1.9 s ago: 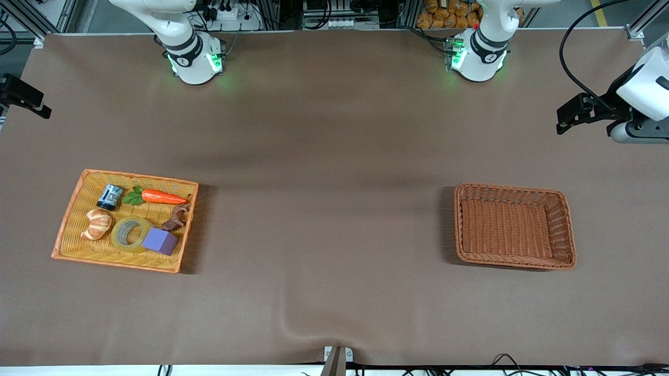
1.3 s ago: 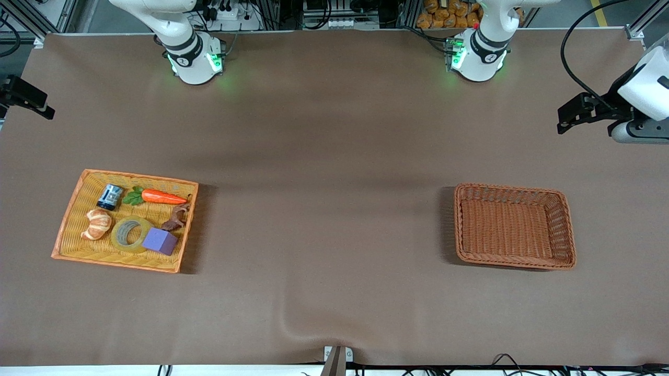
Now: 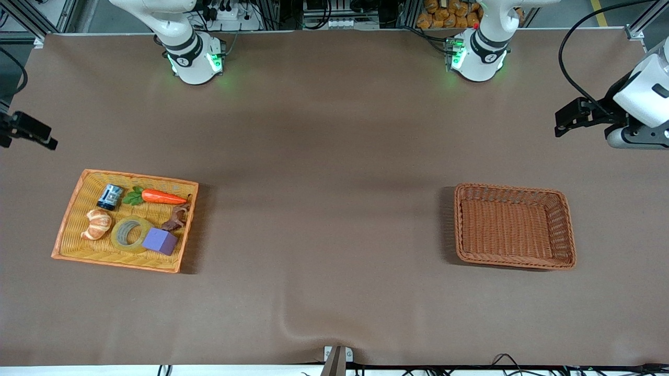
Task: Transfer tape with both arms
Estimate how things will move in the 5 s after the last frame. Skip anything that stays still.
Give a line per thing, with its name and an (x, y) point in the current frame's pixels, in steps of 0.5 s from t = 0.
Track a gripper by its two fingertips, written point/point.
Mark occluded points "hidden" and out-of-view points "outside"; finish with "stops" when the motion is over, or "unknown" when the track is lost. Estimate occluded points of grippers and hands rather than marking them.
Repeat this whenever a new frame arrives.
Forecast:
yellow tape roll: (132, 234) (132, 234) (132, 234) (132, 234) (130, 234) (122, 236) (108, 233) (102, 222) (175, 220) (257, 216) (324, 209)
robot's left gripper: (558, 134)/(604, 135) (556, 135)/(602, 137) (551, 137)/(596, 140) (547, 140)/(591, 143) (547, 140)/(591, 143) (546, 140)/(590, 143) (542, 140)/(585, 143) (535, 143)/(578, 147) (496, 159)/(537, 163) (438, 174)/(476, 174) (414, 182)/(450, 182)
robot's right gripper: (11, 144)/(54, 146) (32, 181)/(68, 185) (77, 217)/(107, 222) (95, 227)/(122, 232) (108, 232)/(123, 235) (113, 233)/(119, 235) (83, 232)/(90, 233) (76, 225)/(84, 225) (152, 224)/(160, 223) (241, 214)/(248, 215) (318, 203)/(324, 204)

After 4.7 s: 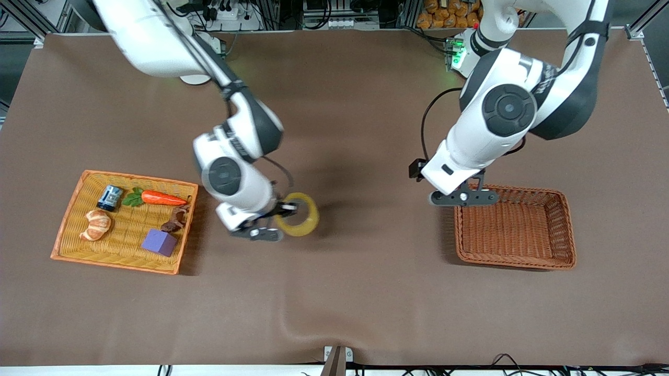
yellow tape roll: (297, 214) (347, 205) (345, 210) (345, 210) (345, 210) (344, 207) (347, 206) (385, 207) (454, 207) (500, 211) (493, 223)
robot's left gripper: (419, 178)/(455, 178) (403, 184)/(438, 184) (395, 190)/(429, 190) (366, 197)/(397, 199) (348, 199)/(373, 201) (349, 204)/(367, 205) (355, 206)/(361, 207) (404, 209)/(412, 208) (493, 205)/(500, 206) (511, 213)/(519, 214) (505, 225)/(513, 226)
robot's right gripper: (278, 212)/(285, 213) (331, 201)/(337, 203) (323, 204)/(344, 209) (291, 217)/(318, 224) (248, 217)/(277, 220) (188, 220)/(218, 220) (126, 214)/(158, 212) (81, 181)/(120, 177) (20, 151)/(66, 148) (7, 144)/(54, 141) (16, 141)/(59, 142)

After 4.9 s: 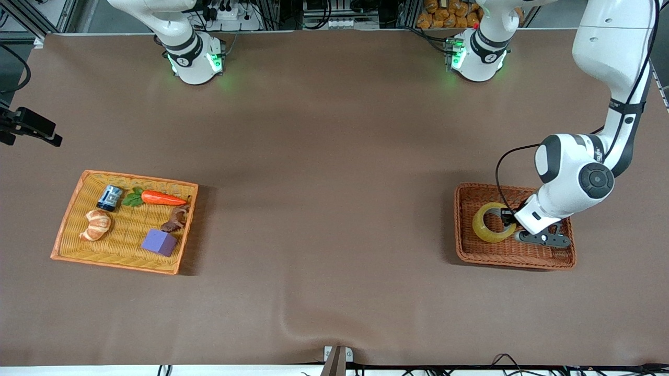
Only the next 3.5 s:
robot's left gripper: (506, 224)/(514, 225) (513, 226)/(538, 230) (544, 189)/(586, 194) (563, 163)/(609, 168) (563, 153)/(609, 156) (562, 142)/(608, 145) stops

